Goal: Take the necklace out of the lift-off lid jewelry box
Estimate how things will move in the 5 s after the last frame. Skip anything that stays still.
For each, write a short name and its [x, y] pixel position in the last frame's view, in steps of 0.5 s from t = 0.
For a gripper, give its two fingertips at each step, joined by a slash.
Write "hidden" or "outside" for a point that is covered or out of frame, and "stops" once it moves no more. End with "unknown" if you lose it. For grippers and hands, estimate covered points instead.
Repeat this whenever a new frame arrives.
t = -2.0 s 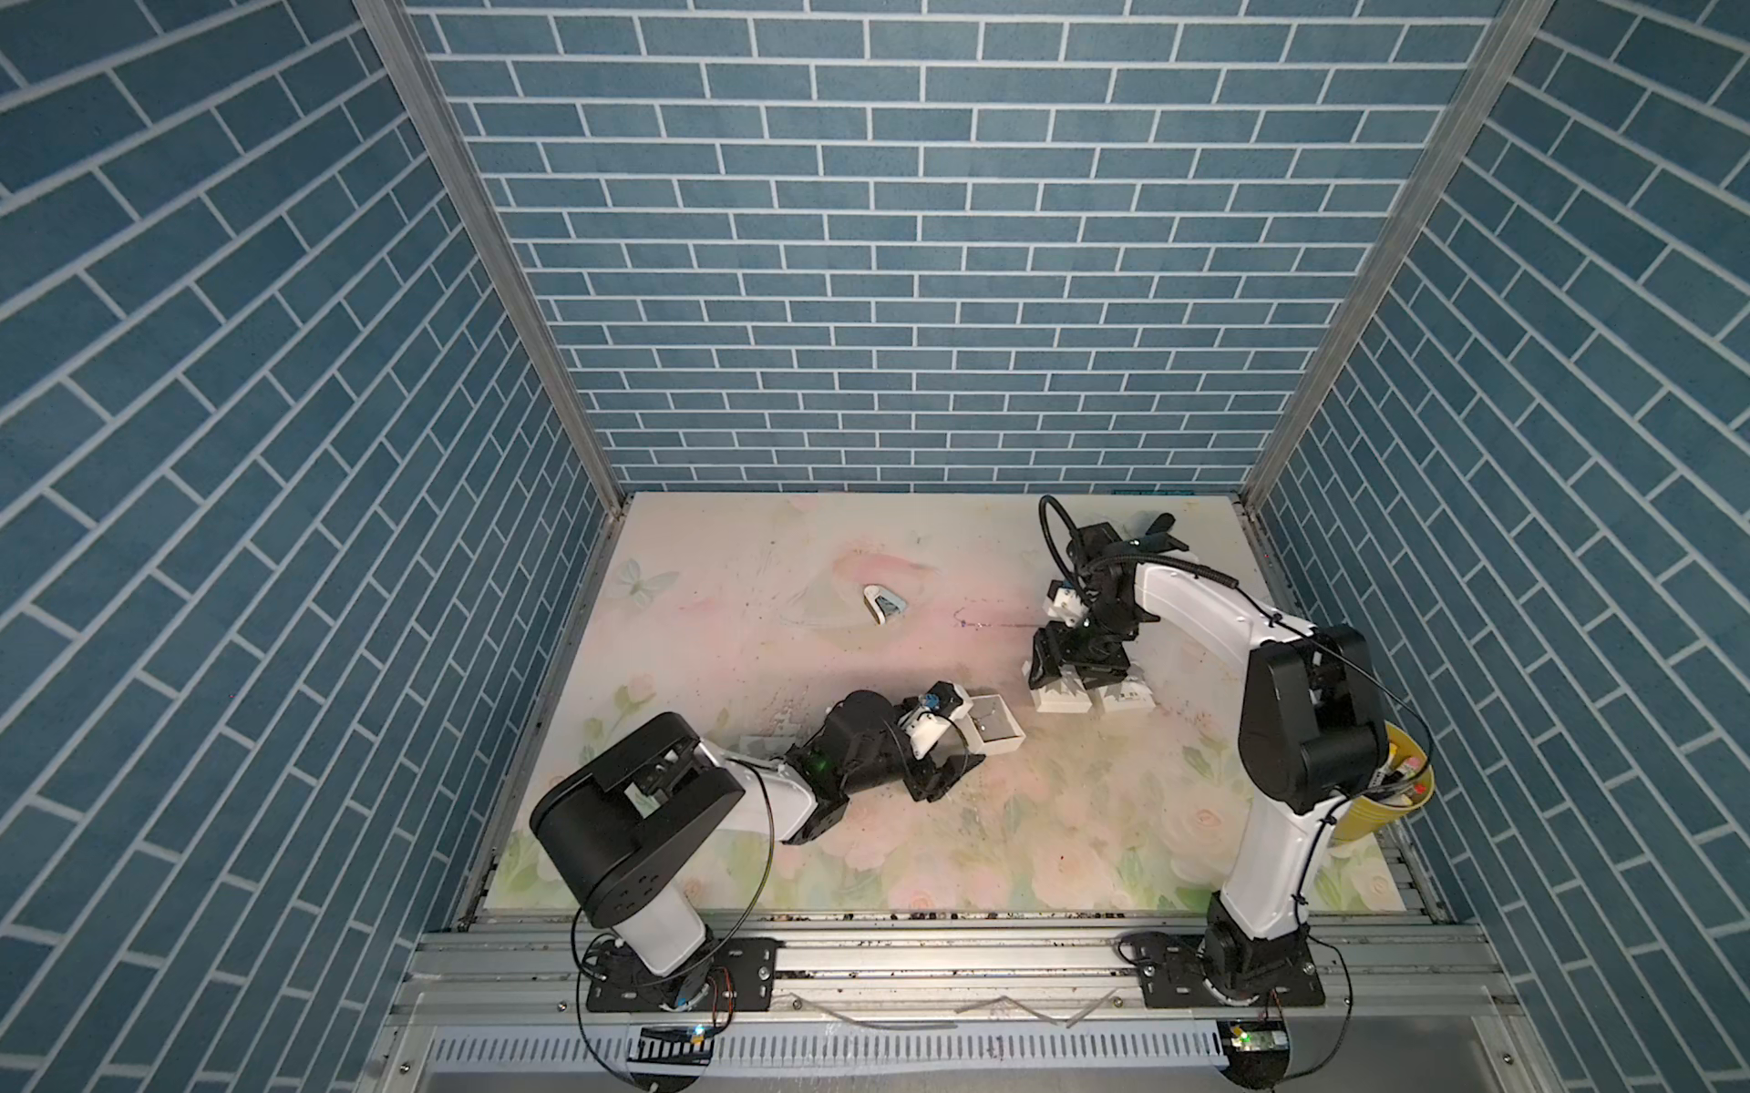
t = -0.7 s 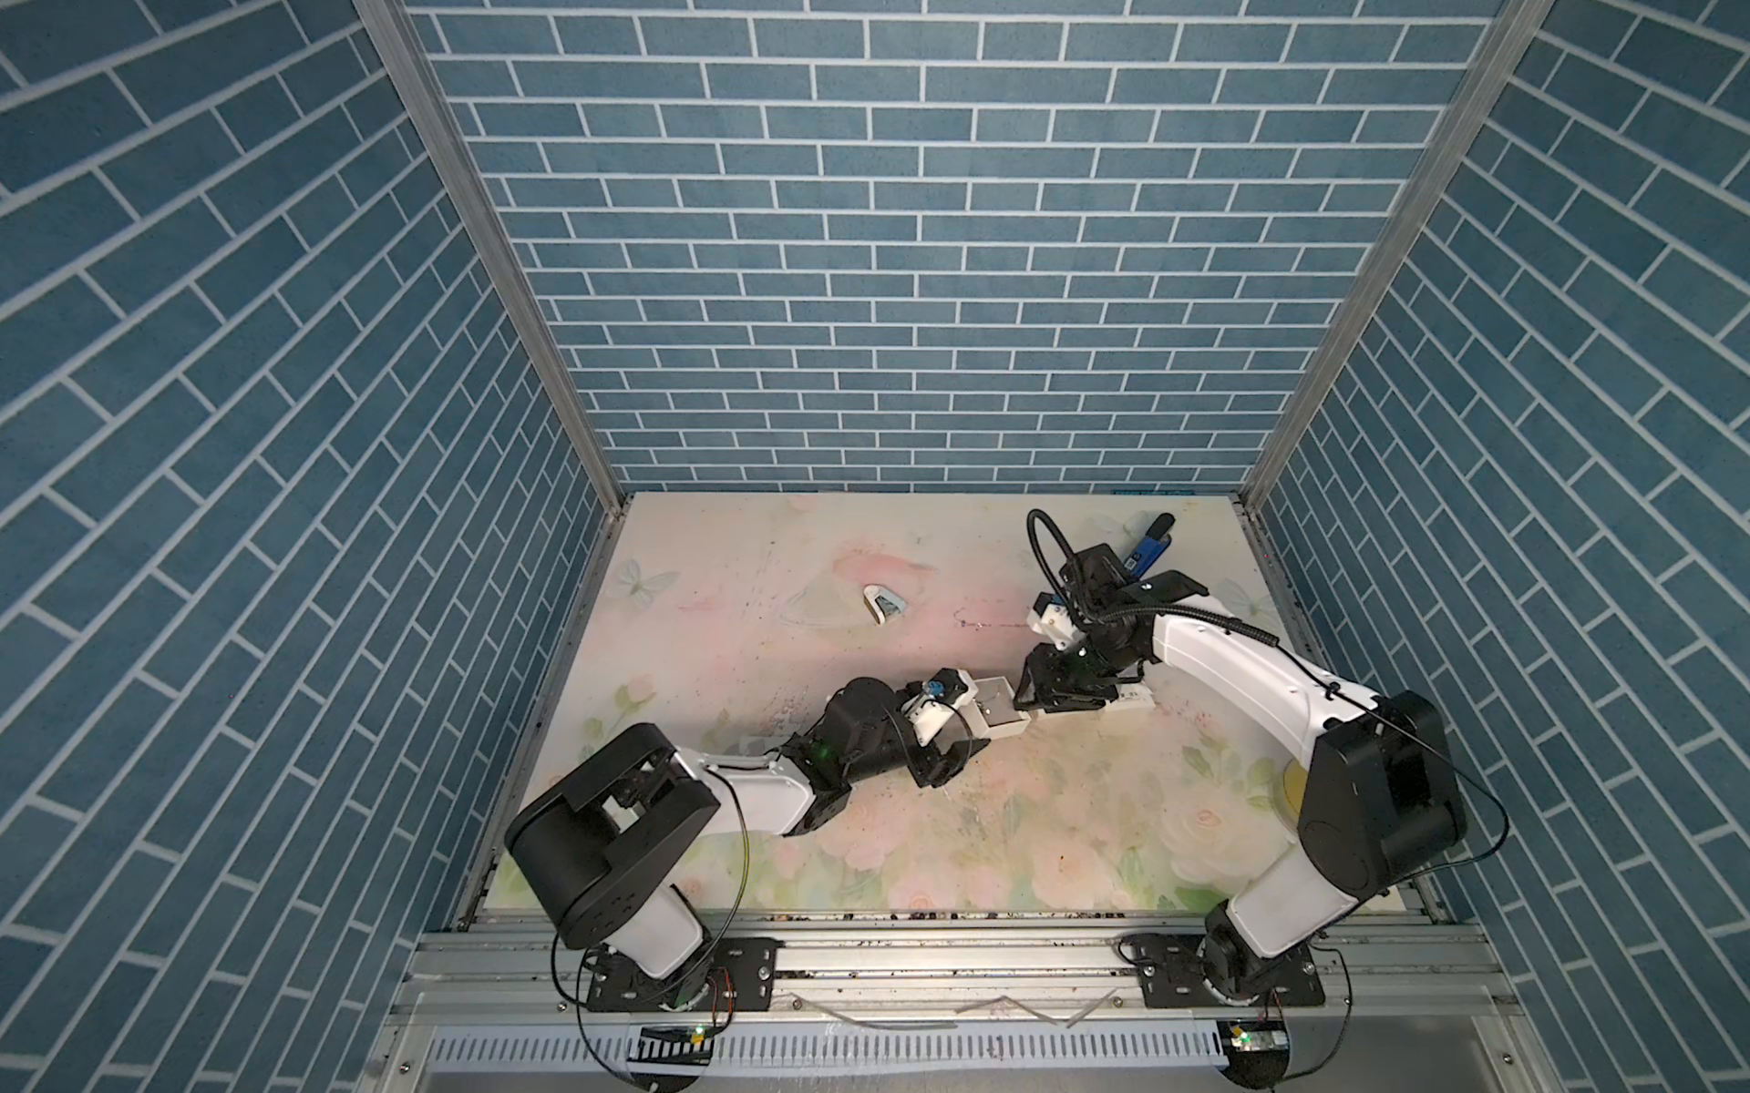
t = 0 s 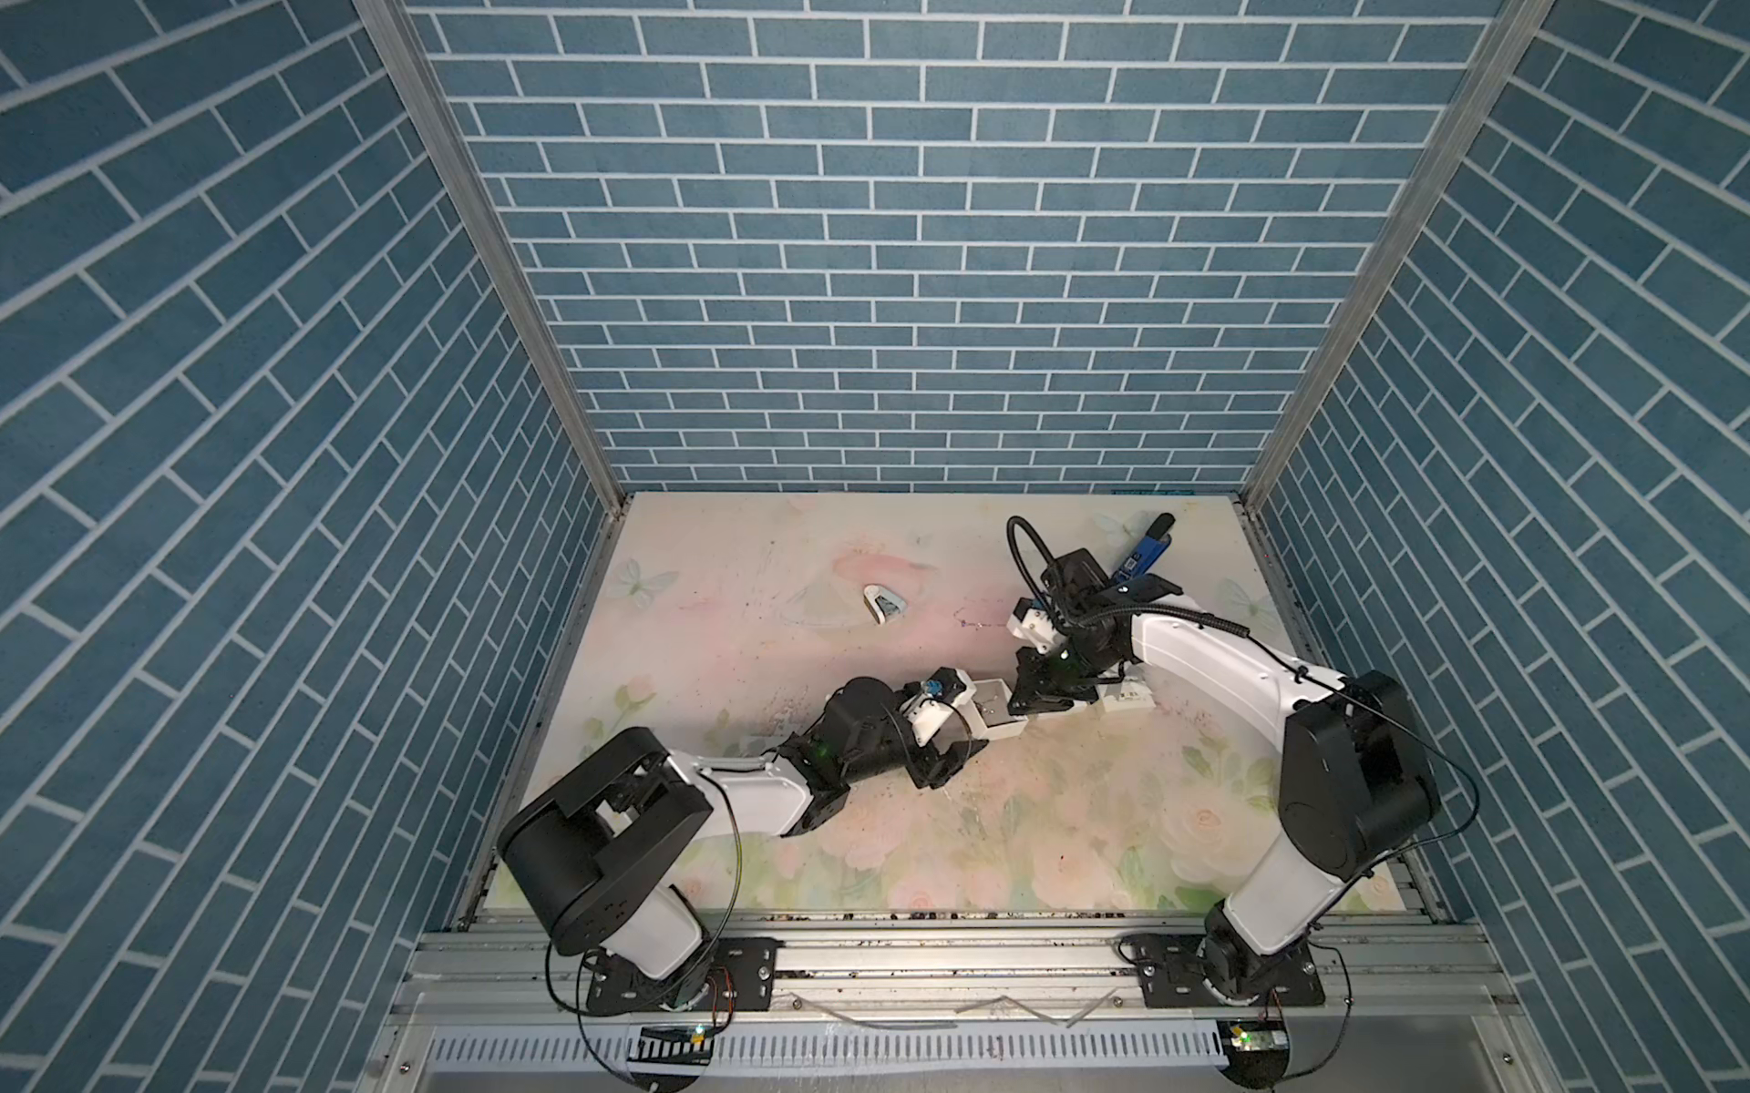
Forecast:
white square jewelry box base: [995, 708] [1000, 729] [1005, 751] stops
gray square foam insert: [995, 702] [1000, 725] [1005, 748] stops
thin silver necklace: [995, 702] [996, 726] [998, 750] [998, 757] [998, 757] hidden hidden hidden hidden hidden hidden
robot's left gripper: [960, 701]/[986, 742] [947, 699]/[986, 755] [912, 702]/[960, 748] [904, 707]/[958, 742] [915, 716]/[958, 730] [918, 734]/[958, 738] [913, 733]/[953, 736] [911, 737]/[951, 739] [913, 738]/[952, 742] [921, 735]/[958, 740] [950, 744]/[979, 750]
robot's right gripper: [1009, 711]/[1012, 712] [1008, 720]/[1009, 720] [1033, 754]/[1034, 754] [1029, 761]/[1042, 759] [1011, 756]/[1044, 751] [992, 761]/[1025, 755] [986, 764]/[1027, 757] [989, 771]/[1018, 764] [998, 770]/[1011, 767] stops

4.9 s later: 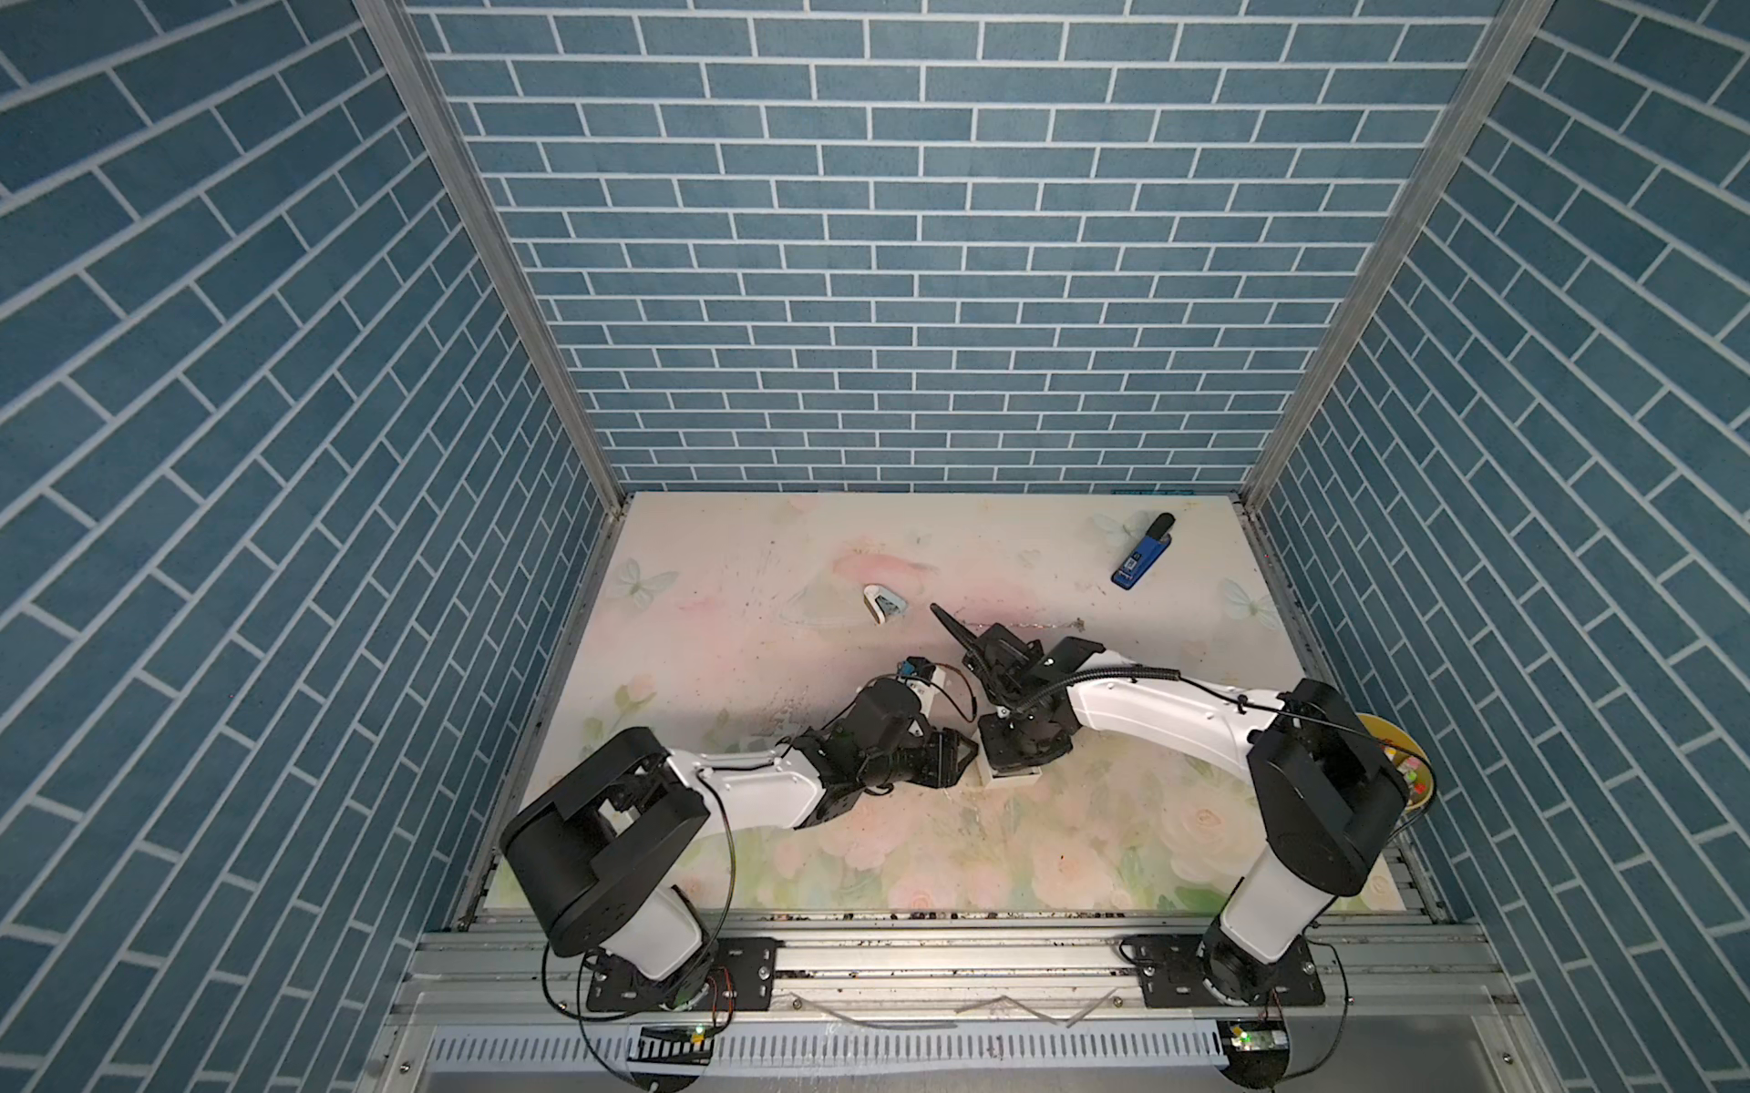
gray square foam insert: [1014, 751] [1017, 751] [1020, 754] [1020, 754] [1020, 754] [1020, 747] [1027, 725] [1032, 699] [1036, 674] [1038, 659] [1028, 655]
robot's left gripper: [947, 745]/[977, 750] [957, 750]/[984, 754] [957, 751]/[984, 755] [963, 744]/[991, 749] [961, 754]/[987, 757] [963, 748]/[990, 754] [950, 702]/[983, 715] [953, 675]/[984, 694] [984, 670]/[1010, 681] [1002, 676]/[1021, 682] [1019, 676]/[1019, 676]
robot's right gripper: [1001, 762]/[1013, 760] [1003, 765]/[1014, 763] [1006, 767]/[1016, 765] [1004, 766]/[1013, 764] [1006, 761]/[1014, 759] [1005, 747]/[1013, 746] [1010, 703]/[1018, 703] [1017, 664]/[1025, 664] stops

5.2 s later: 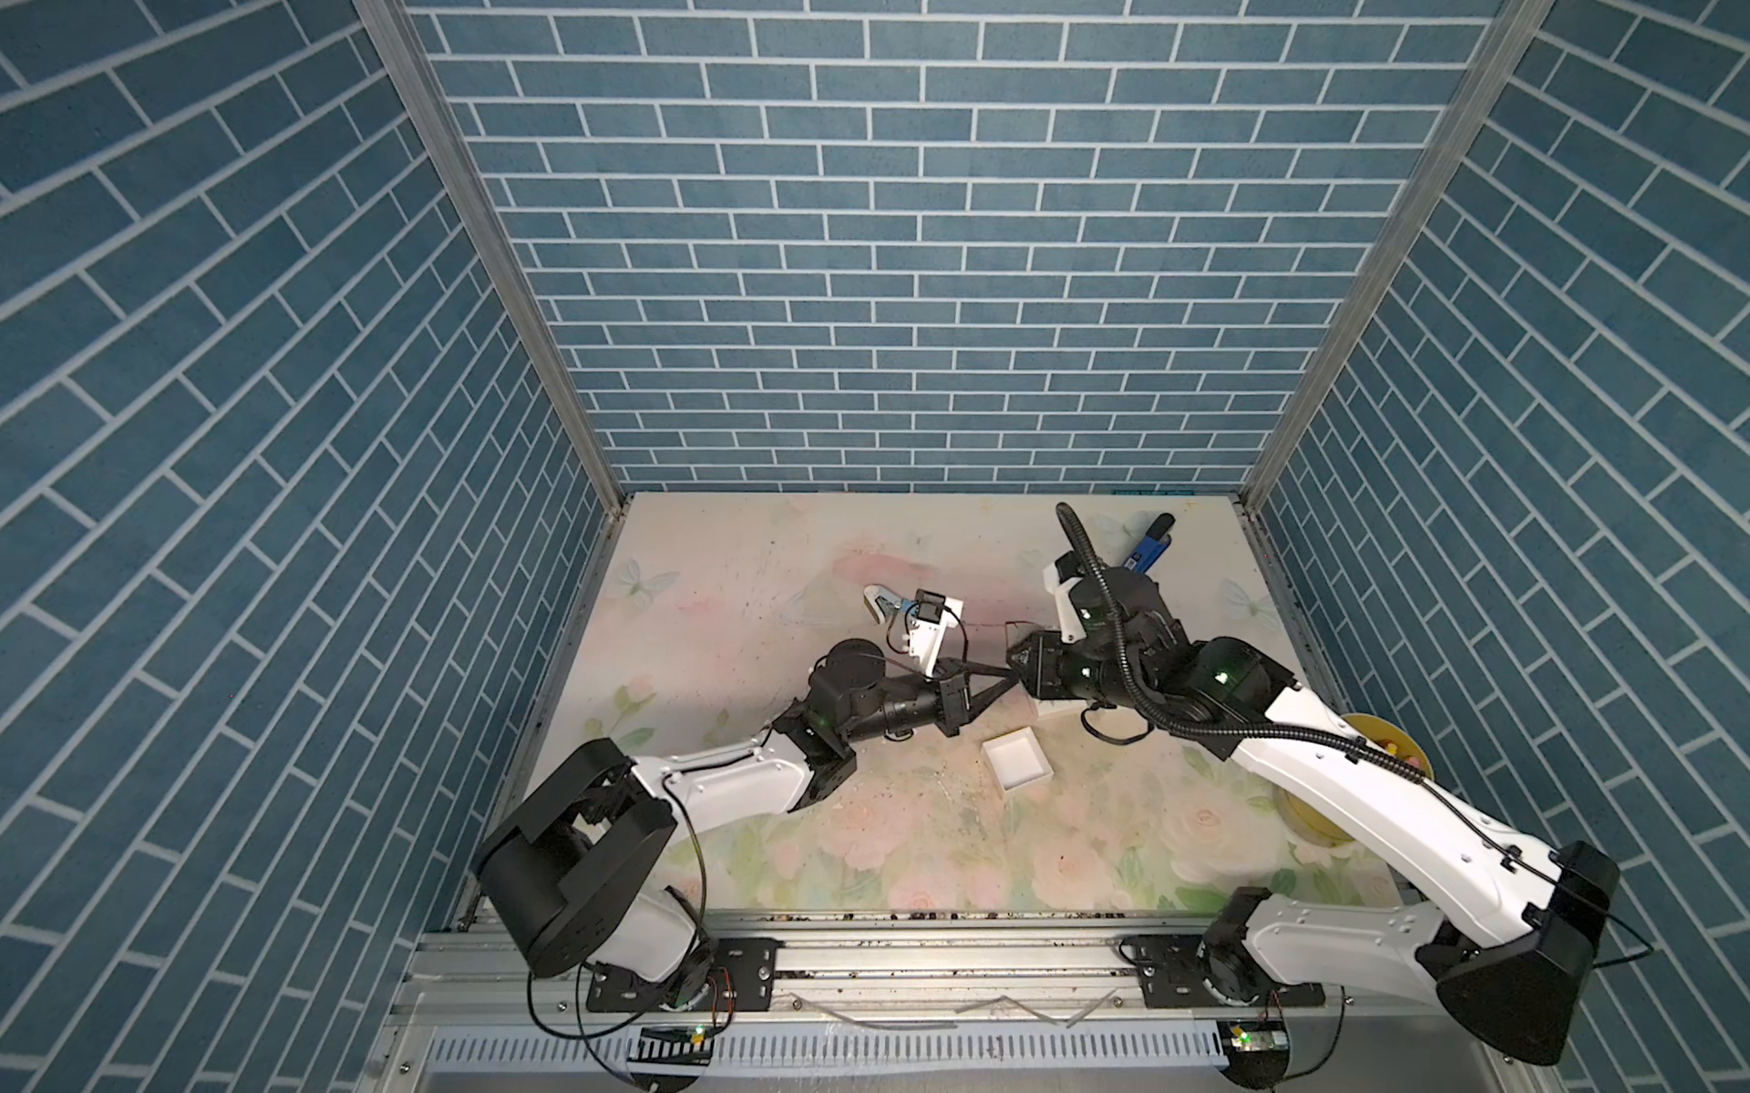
gray square foam insert: [1023, 653] [1012, 650] [1002, 649] [986, 623] [979, 612] [982, 612] [982, 612] [982, 610] [982, 613] [981, 619] [979, 641]
thin silver necklace: hidden [1016, 635] [1011, 635] [996, 615] [993, 607] [995, 609] [993, 609] [993, 607] [998, 608] [1006, 608] [1031, 602]
robot's left gripper: [1015, 675]/[1015, 675] [1000, 674]/[1000, 674] [983, 674]/[983, 674] [960, 648]/[960, 648] [961, 639]/[961, 639] [960, 638]/[960, 638] [961, 636]/[961, 636] [961, 636]/[961, 636] [960, 636]/[960, 636] [955, 646]/[955, 646] [955, 661]/[955, 661]
robot's right gripper: [1008, 656]/[1028, 656] [1001, 657]/[1038, 659] [1007, 658]/[1042, 660] [1026, 668]/[1058, 660] [997, 666]/[1032, 651] [991, 636]/[1004, 629] [981, 639]/[1007, 624] [1008, 638]/[1009, 637] [1028, 639]/[1029, 639] [1048, 631]/[1049, 630] [1064, 577]/[1065, 577]

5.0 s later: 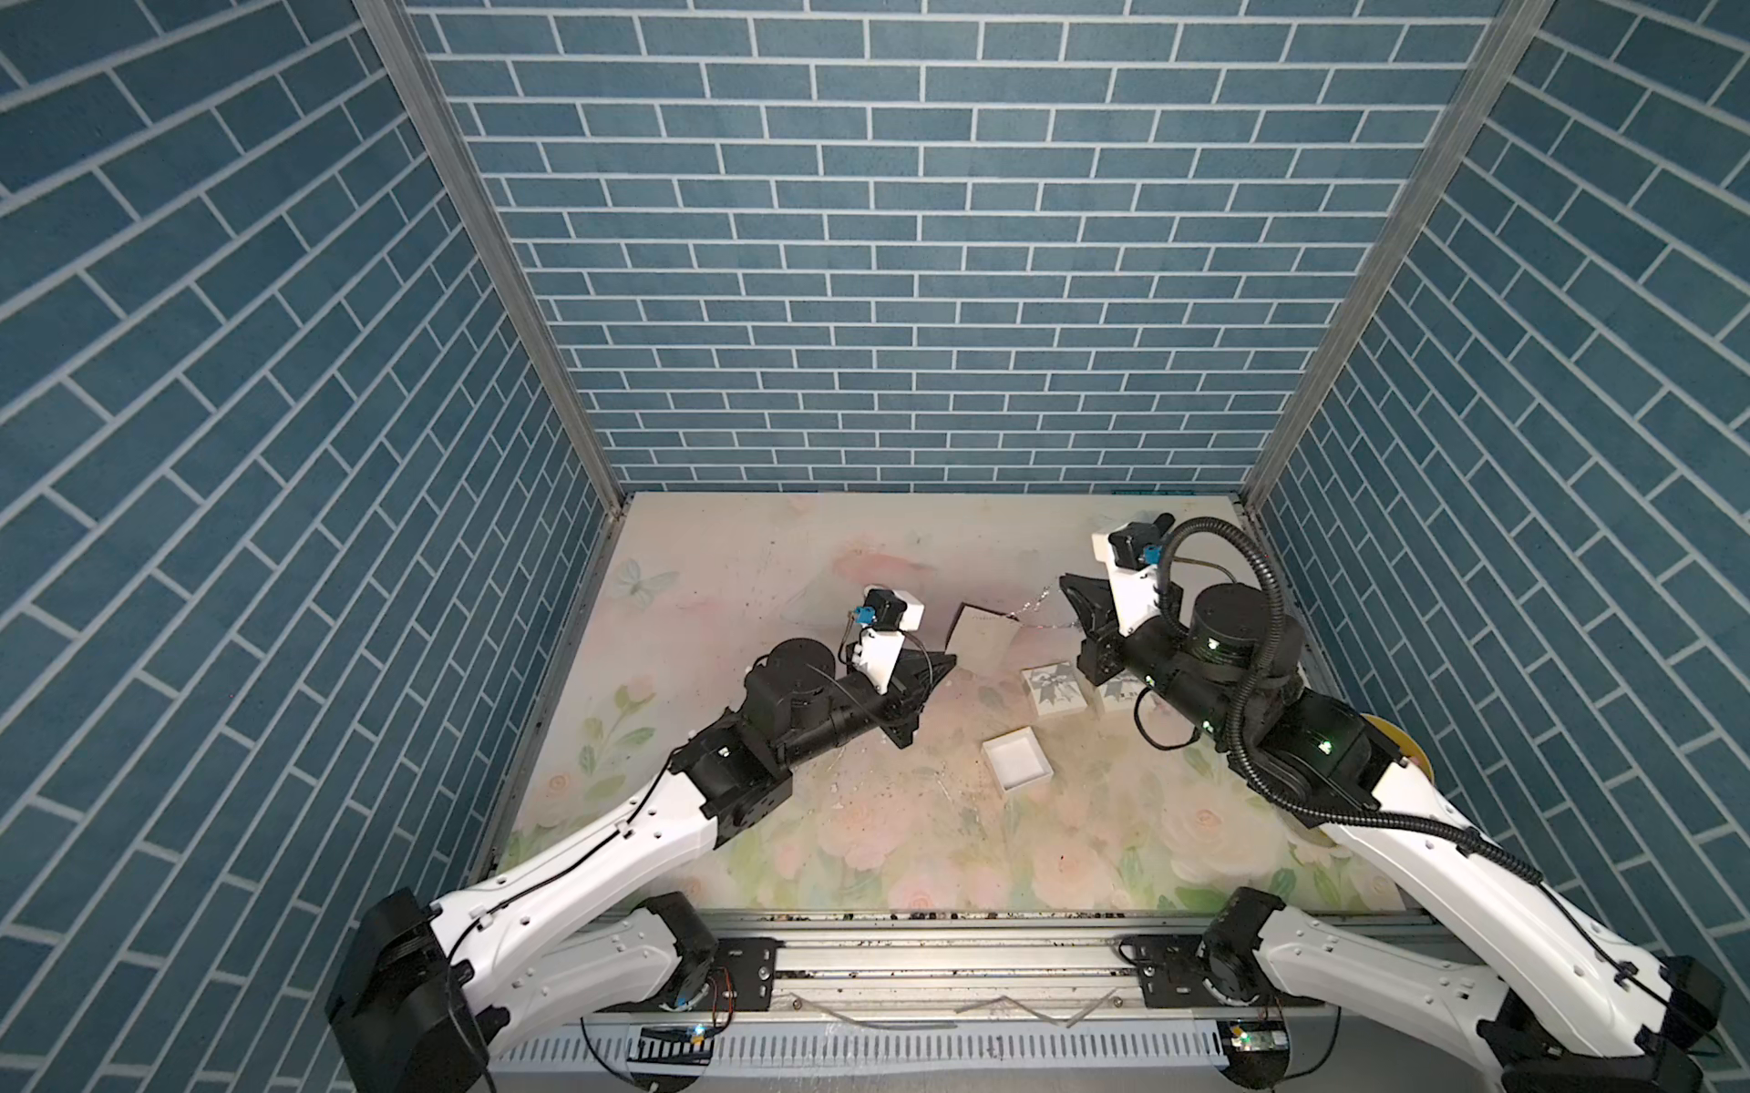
gray square foam insert: [979, 639] [983, 659] [986, 678] [956, 681] [894, 678] [820, 678] [824, 691] [856, 699] [877, 692] [930, 659] [990, 618]
thin silver necklace: [1031, 604] [1039, 582] [1038, 581] [1014, 584] [941, 589] [846, 593] [851, 633] [895, 650] [923, 653] hidden hidden
robot's left gripper: [955, 660]/[955, 660] [957, 680]/[957, 680] [959, 701]/[959, 701] [943, 712]/[943, 712] [861, 699]/[861, 699] [805, 707]/[805, 707] [802, 719]/[802, 719] [849, 724]/[849, 724] [875, 718]/[875, 718] [923, 681]/[923, 681] [972, 644]/[972, 644]
robot's right gripper: [1064, 579]/[1064, 578] [1067, 547]/[1068, 546] [1059, 525]/[1060, 524] [1043, 524]/[1045, 523] [961, 539]/[962, 539] [855, 534]/[856, 534] [859, 608]/[860, 608] [957, 631]/[958, 630] [997, 634]/[1021, 627] [1041, 632]/[1080, 623] [1016, 629]/[1043, 620]

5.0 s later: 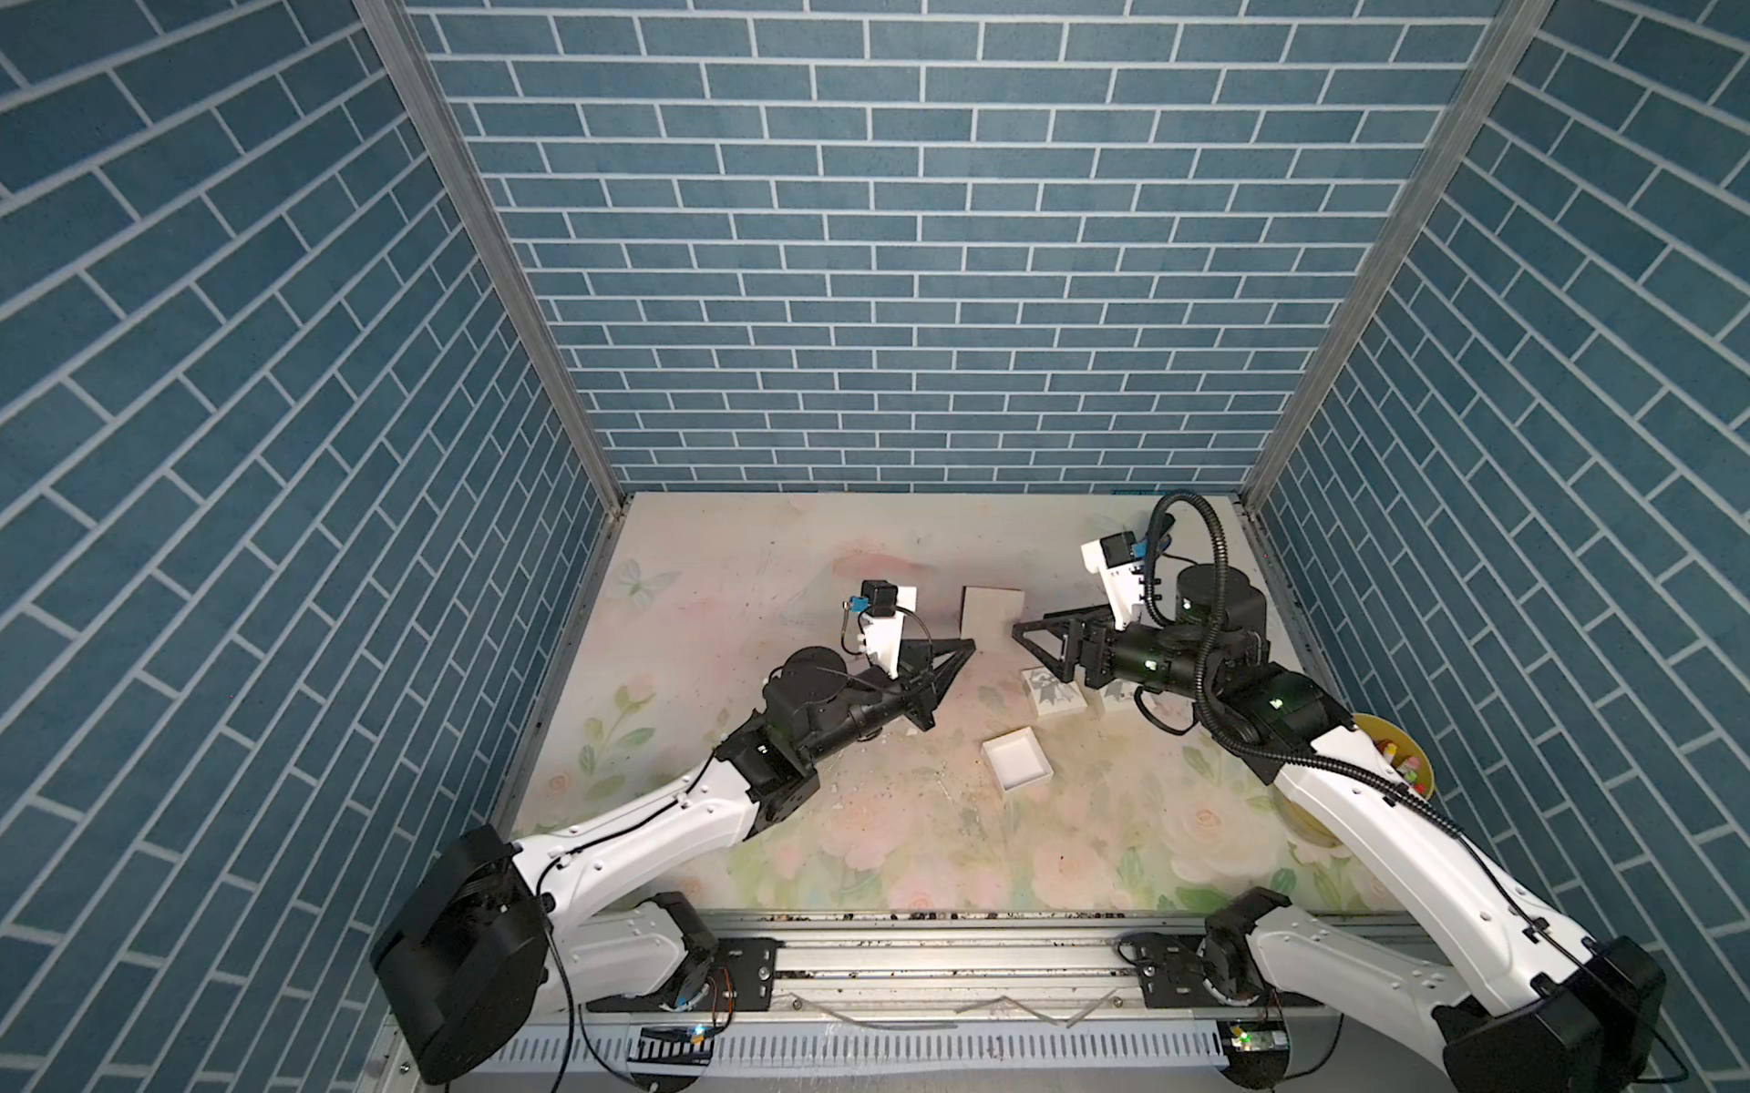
gray square foam insert: [990, 618] [992, 619] [992, 626] [1002, 639] [1019, 677] [1028, 726] [1026, 748] stops
robot's left gripper: [972, 644]/[972, 644] [982, 646]/[983, 646] [978, 657]/[982, 659] [977, 657]/[984, 661] [953, 671]/[973, 678] [943, 740]/[962, 740] [958, 766]/[969, 765] [972, 764]/[982, 764] stops
robot's right gripper: [1016, 629]/[1043, 620] [1002, 613]/[1005, 613] [1013, 620]/[1014, 620] [1017, 628]/[1018, 628] [1044, 658]/[1044, 658] [1042, 722]/[1043, 722] [1039, 733]/[1040, 733] [1037, 743]/[1038, 743] stops

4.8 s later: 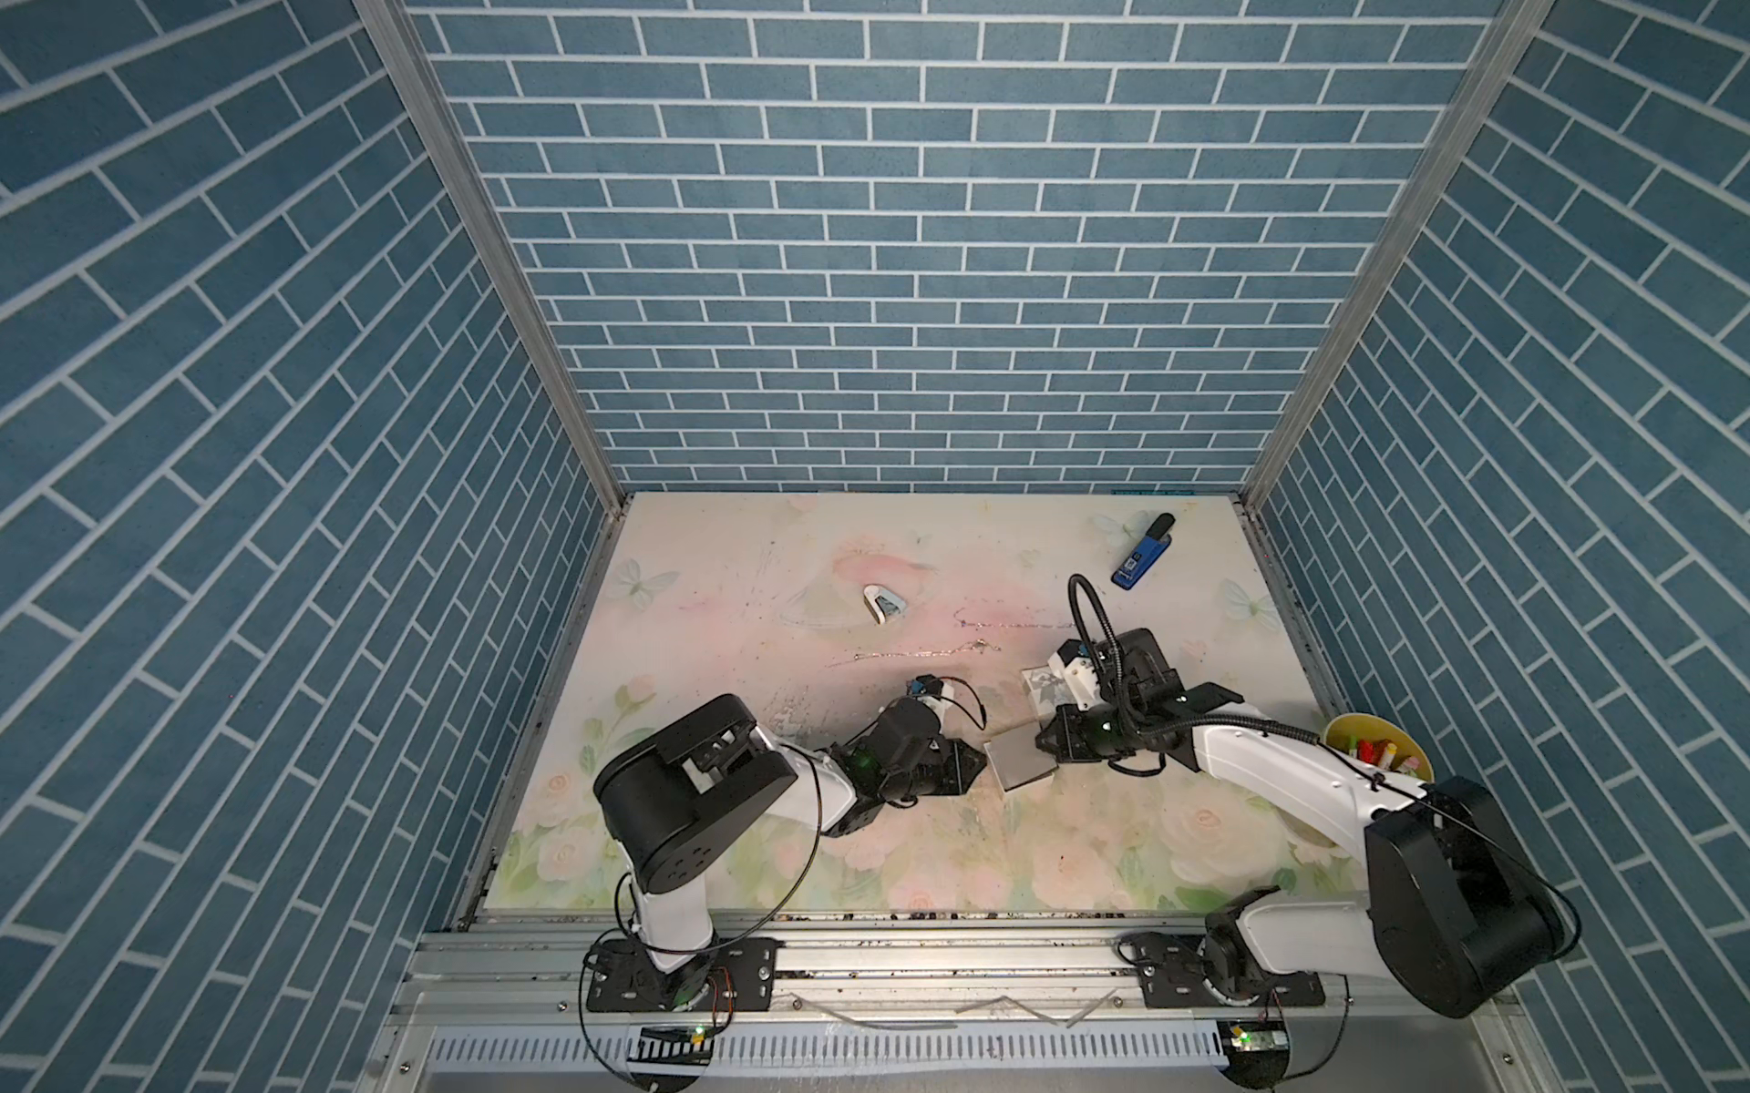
robot's left gripper: [976, 762]/[986, 761] [977, 760]/[987, 760] [976, 755]/[986, 755] [972, 745]/[983, 744] [965, 745]/[977, 746] [986, 746]/[997, 747] [954, 736]/[968, 737] [941, 753]/[950, 753] [950, 757]/[958, 756] [941, 744]/[953, 744] [948, 693]/[977, 698]
robot's right gripper: [1039, 742]/[1039, 742] [1032, 752]/[1032, 752] [1030, 753]/[1037, 753] [1037, 738]/[1057, 738] [1046, 744]/[1067, 743] [1025, 760]/[1039, 759] [994, 759]/[1008, 756] [987, 739]/[1000, 737] [967, 749]/[978, 747] [977, 728]/[993, 723] [1035, 684]/[1075, 681]

